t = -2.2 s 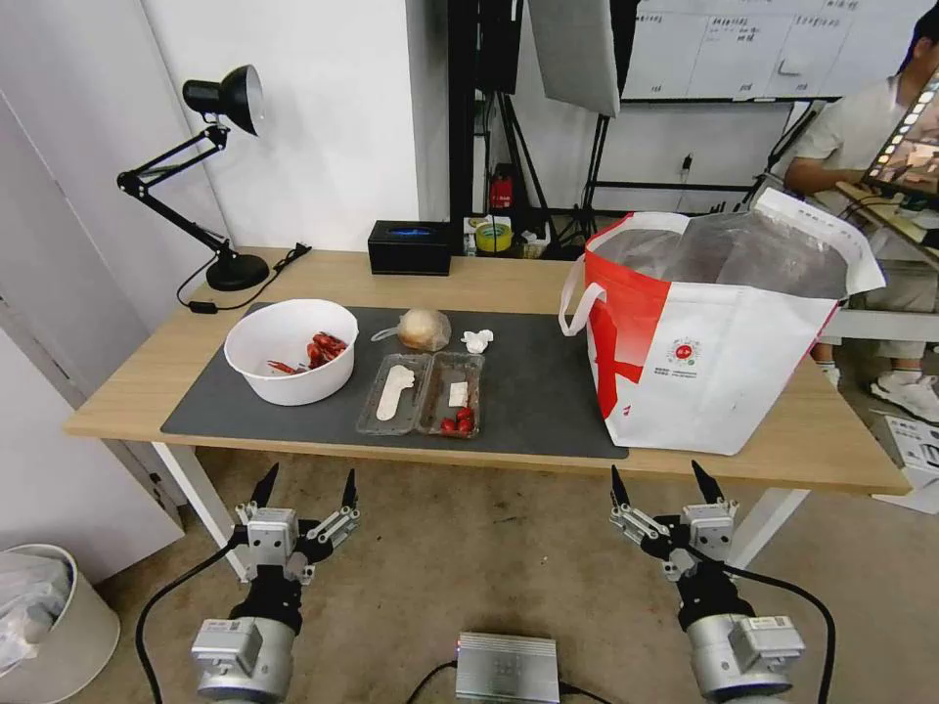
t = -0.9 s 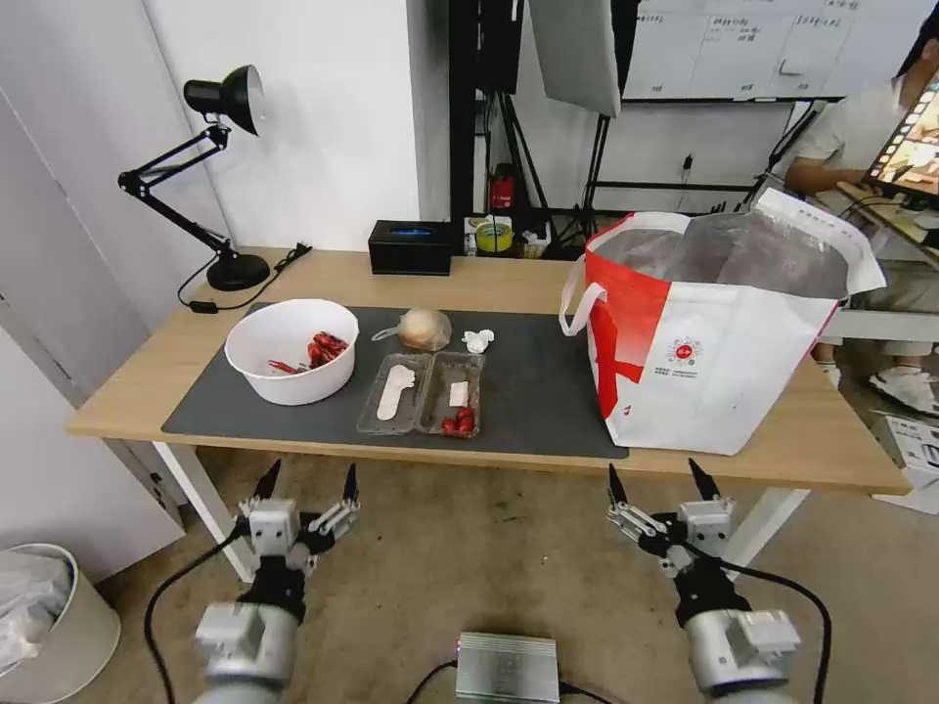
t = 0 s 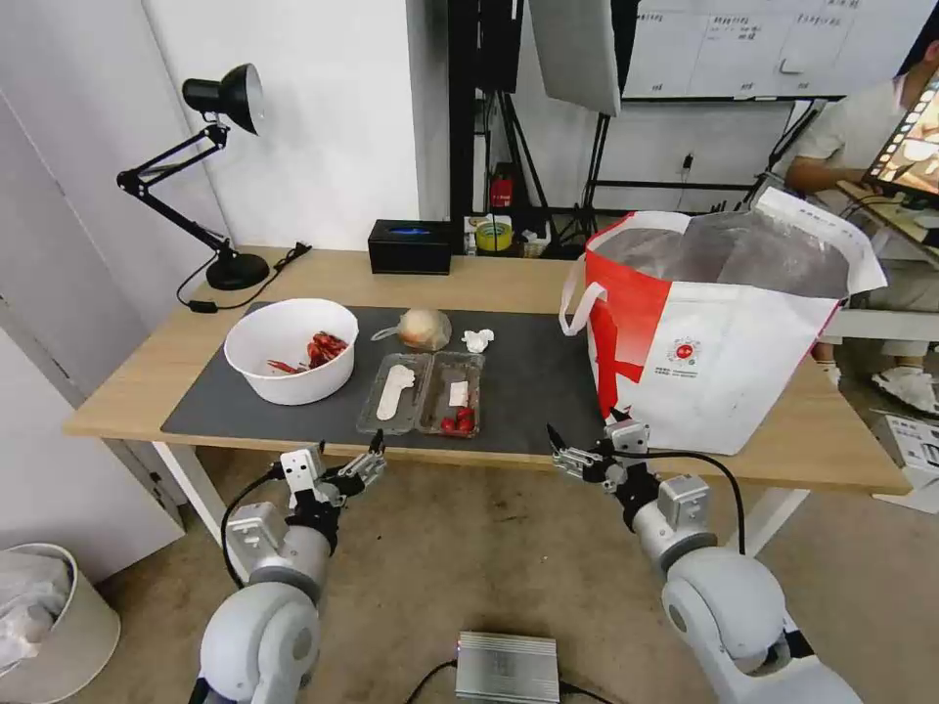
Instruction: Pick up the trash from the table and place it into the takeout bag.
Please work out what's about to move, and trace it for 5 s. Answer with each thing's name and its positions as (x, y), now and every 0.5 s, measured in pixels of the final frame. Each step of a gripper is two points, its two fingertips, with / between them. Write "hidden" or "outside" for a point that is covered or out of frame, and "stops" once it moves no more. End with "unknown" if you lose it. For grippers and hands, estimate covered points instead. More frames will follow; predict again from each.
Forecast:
clear plastic clamshell container: (423, 395) (423, 395) (423, 395) (423, 395) (423, 395) (423, 394) (426, 390) (435, 385) (446, 388) stops
robot's left gripper: (320, 445)/(381, 431) (382, 460)/(417, 419) (384, 454)/(414, 410) (384, 444)/(413, 400) (387, 442)/(416, 398) (389, 435)/(416, 391) (390, 420)/(415, 375) (400, 404)/(430, 363) (445, 398)/(486, 369) (406, 358)/(459, 361) (434, 372)/(454, 384)
robot's right gripper: (612, 411)/(550, 428) (603, 417)/(542, 435) (601, 423)/(540, 443) (600, 419)/(537, 440) (601, 421)/(539, 442) (603, 424)/(540, 444) (600, 426)/(538, 447) (601, 426)/(539, 446) (615, 424)/(551, 444) stops

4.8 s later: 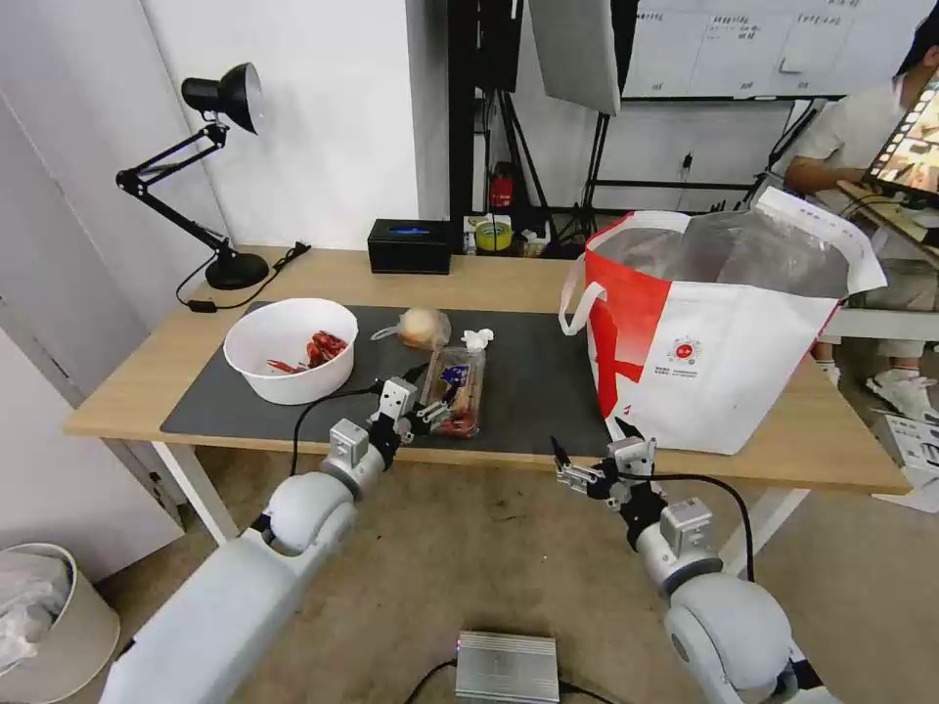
robot's left gripper: (427, 366)/(458, 382) (445, 393)/(448, 395) (444, 391)/(445, 391) (448, 402)/(448, 402) stops
robot's right gripper: (618, 422)/(554, 440) (619, 420)/(556, 437) (595, 405)/(539, 406) (558, 401)/(516, 383) (527, 391)/(491, 367) (491, 391)/(454, 367) (476, 390)/(437, 366) (468, 385)/(427, 361) (468, 390)/(426, 367) (464, 391)/(426, 370) (457, 387)/(441, 378)

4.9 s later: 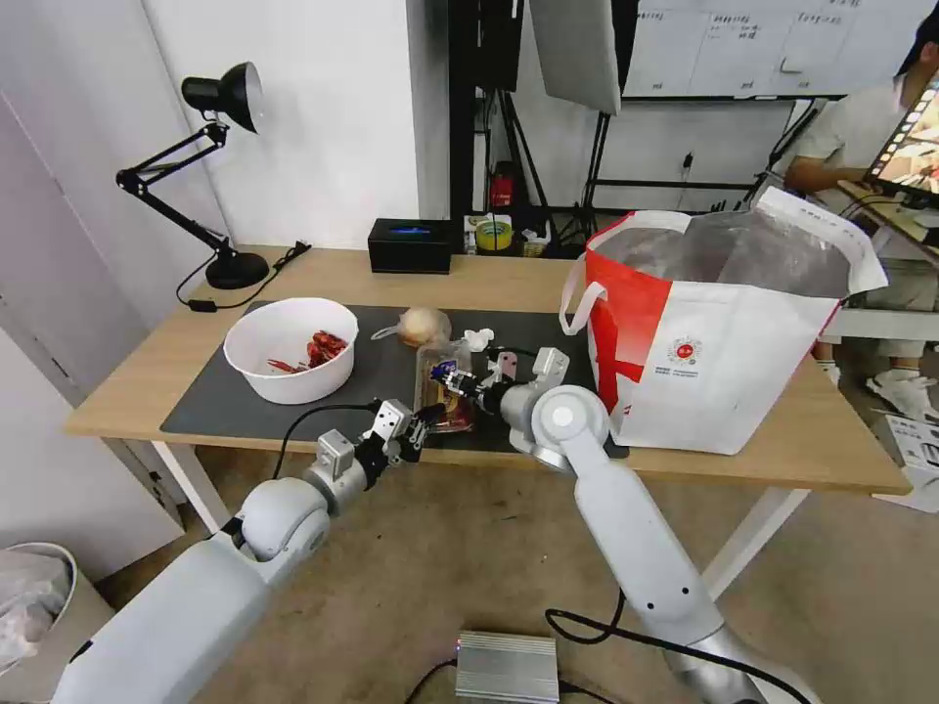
clear plastic clamshell container: (445, 386) (445, 392) (453, 371) (523, 259) (658, 190) (726, 208) (741, 183) (747, 185) hidden hidden hidden
robot's left gripper: (443, 406)/(443, 406) (440, 400)/(440, 400) (410, 395)/(411, 396) (398, 398)/(398, 398) (387, 392)/(387, 392) (375, 387)/(396, 398) (356, 388)/(410, 415) stops
robot's right gripper: (459, 387)/(438, 376) (454, 389)/(453, 389) (460, 361)/(459, 361) (515, 246)/(515, 246) (680, 180)/(680, 180) (740, 195)/(739, 195) (753, 180)/(752, 179) (765, 175)/(764, 174) (735, 219)/(735, 219) (723, 236)/(711, 226) (734, 244)/(698, 215)

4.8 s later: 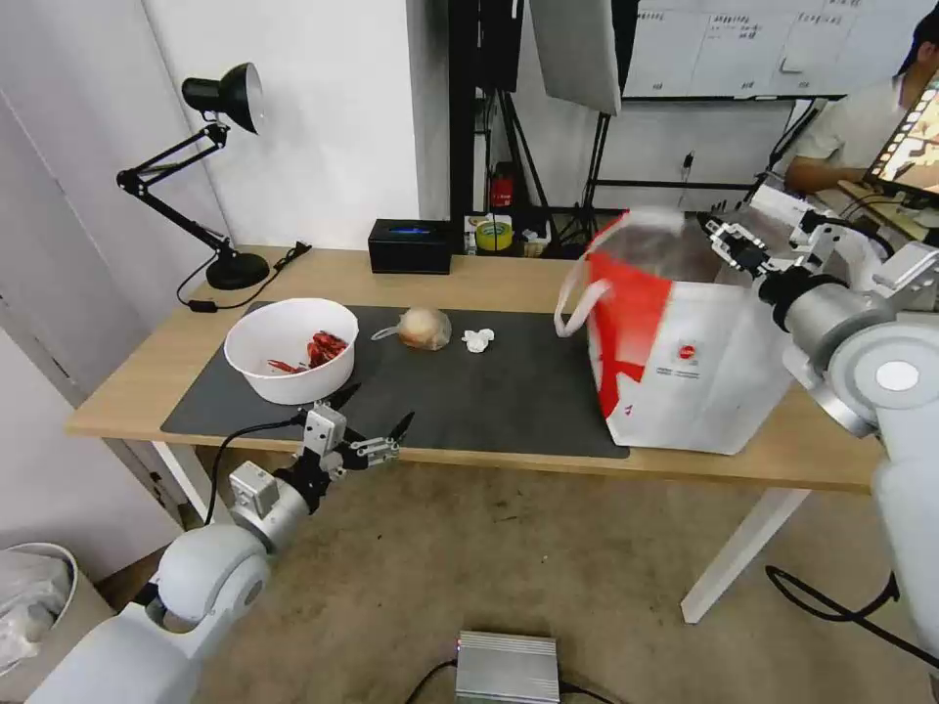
robot's left gripper: (357, 387)/(413, 416) (351, 382)/(408, 411) (338, 378)/(395, 405) (337, 388)/(393, 414) (345, 410)/(401, 436) (344, 425)/(400, 451) (344, 426)/(399, 452) (343, 426)/(398, 452) (339, 427)/(395, 453) stops
robot's right gripper: (729, 239)/(703, 218) (719, 222)/(680, 187) (631, 261)/(574, 275) (602, 369)/(545, 389) (592, 412)/(537, 425) (592, 415)/(537, 428) (588, 423)/(534, 434) (569, 404)/(517, 413) (531, 357)/(477, 360) (513, 330)/(461, 329) (515, 329)/(466, 328)

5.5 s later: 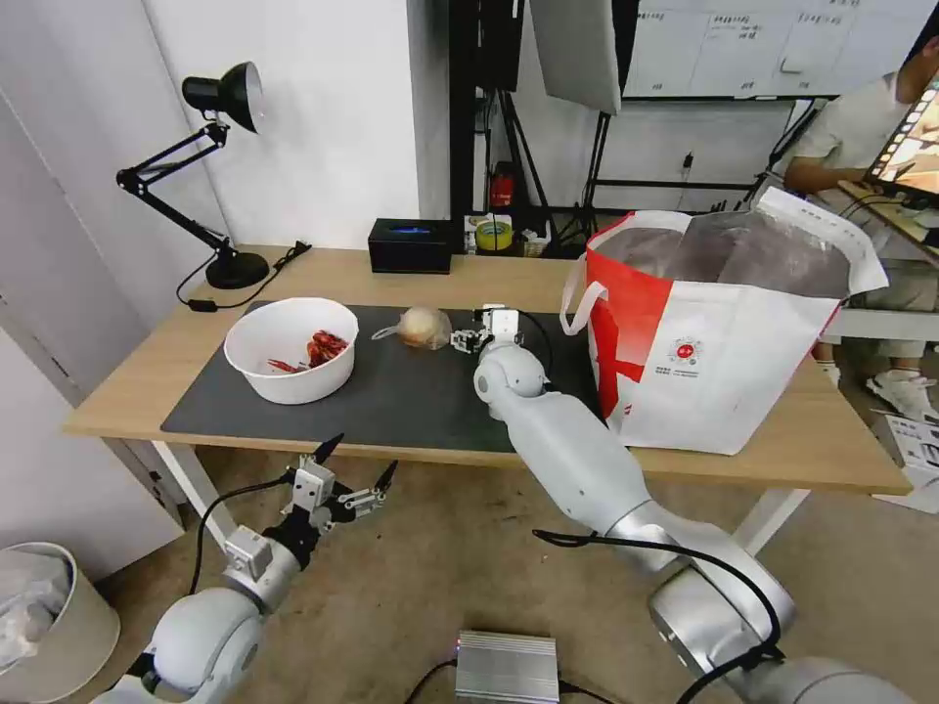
robot's right gripper: (509, 331)/(461, 330) (508, 334)/(461, 334) (506, 335)/(458, 335) (508, 337)/(461, 337) (508, 341)/(461, 342) (505, 345)/(458, 347) (498, 344)/(462, 345) (485, 343)/(472, 343) (478, 326)/(478, 326) (505, 271)/(505, 271) (529, 214)/(528, 214)

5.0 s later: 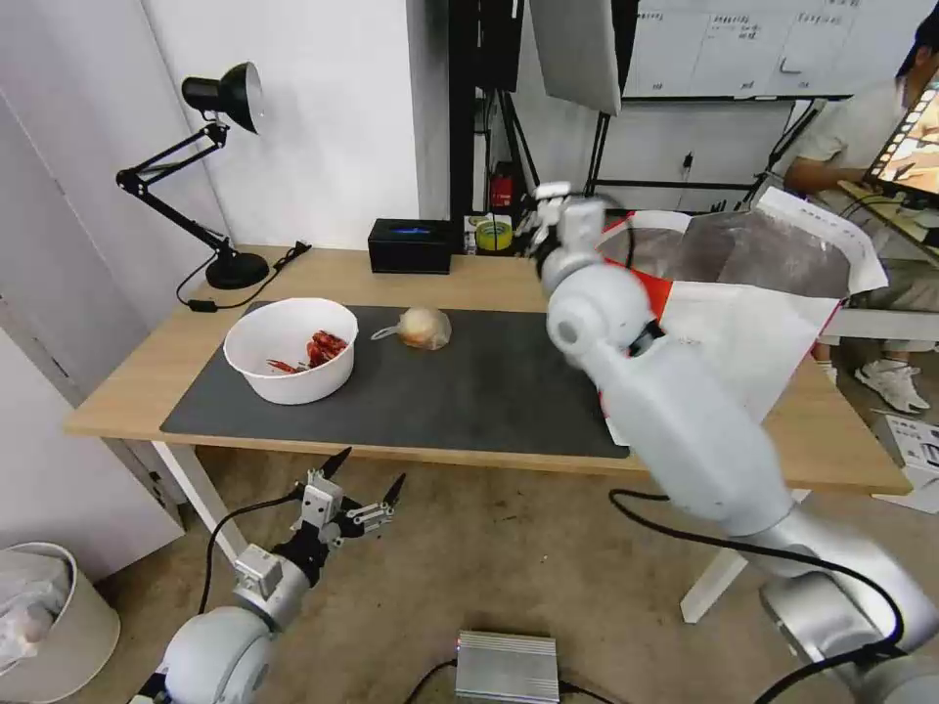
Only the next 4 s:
robot's left gripper: (348, 451)/(405, 477) (348, 451)/(405, 477) (362, 446)/(418, 474) (361, 446)/(418, 474) (356, 444)/(413, 472) (339, 436)/(398, 463) (339, 435)/(398, 462) (339, 437)/(398, 464) (332, 439)/(392, 465)
robot's right gripper: (529, 214)/(528, 214) (648, 162)/(647, 162) (718, 243)/(715, 242) (741, 238)/(699, 235) (709, 217)/(641, 208) (626, 249)/(561, 261) (617, 370)/(553, 385) (618, 423)/(556, 434) (606, 441)/(545, 455)

